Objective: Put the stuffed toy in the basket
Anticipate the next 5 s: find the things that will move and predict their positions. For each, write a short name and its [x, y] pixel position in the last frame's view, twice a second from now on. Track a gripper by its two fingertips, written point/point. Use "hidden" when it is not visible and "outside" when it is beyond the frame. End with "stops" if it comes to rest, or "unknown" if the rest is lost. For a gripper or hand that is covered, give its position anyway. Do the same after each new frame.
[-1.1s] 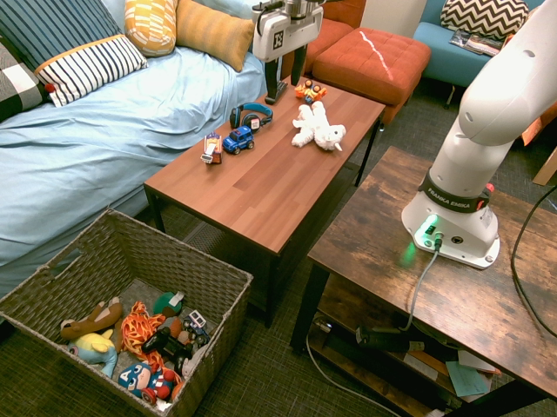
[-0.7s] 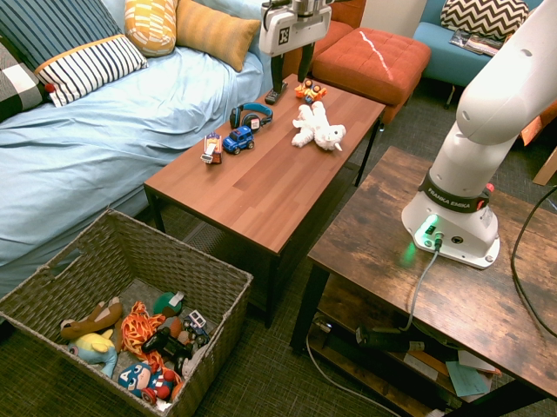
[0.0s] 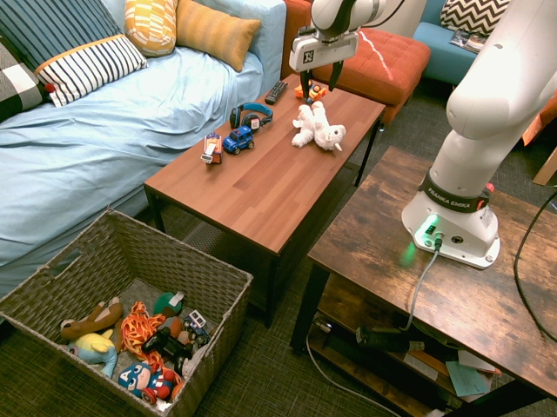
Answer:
white plush unicorn: [318, 128] [318, 128] [318, 128] [317, 128] [315, 129] [308, 124] [282, 113] [225, 109] [178, 121] [158, 173] [139, 226]
gripper: [327, 92]/[305, 99] [326, 112]/[305, 119] [334, 127]/[312, 134] [334, 133]/[312, 139] [328, 136]/[312, 140] [318, 135]/[310, 137] [290, 111]/[286, 112] [239, 96]/[235, 97] [176, 130]/[172, 132] [140, 183]/[135, 186] [145, 226]/[140, 230]

